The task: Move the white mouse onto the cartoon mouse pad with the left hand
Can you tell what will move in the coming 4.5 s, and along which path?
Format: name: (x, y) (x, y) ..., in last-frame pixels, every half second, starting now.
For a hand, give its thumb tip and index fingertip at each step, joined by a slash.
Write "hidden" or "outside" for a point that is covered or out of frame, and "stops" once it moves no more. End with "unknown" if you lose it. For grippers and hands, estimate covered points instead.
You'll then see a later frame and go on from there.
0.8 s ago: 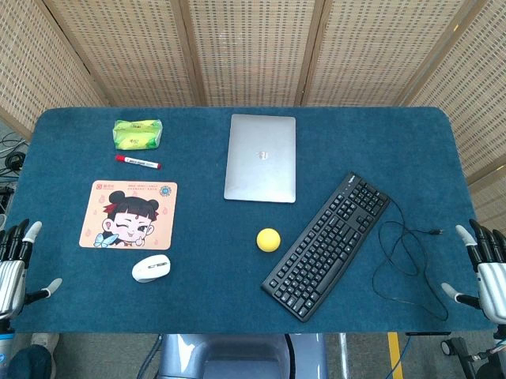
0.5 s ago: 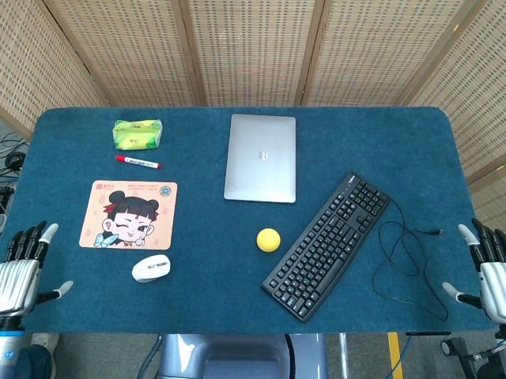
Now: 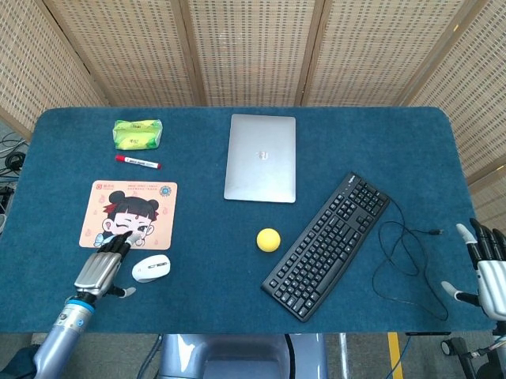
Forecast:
white computer mouse: (151, 268) (151, 268) (150, 268) (143, 251) (116, 225) (118, 217) (121, 217) (123, 213) stops
left robot hand: (134, 290)/(140, 235) (155, 285)/(158, 239) (157, 282)/(158, 250) (150, 264)/(148, 235) (126, 233)/(117, 210) (128, 220)/(116, 204) (131, 219)/(115, 205) (136, 219)/(108, 195) (126, 192)/(93, 150) (92, 229)/(68, 174)

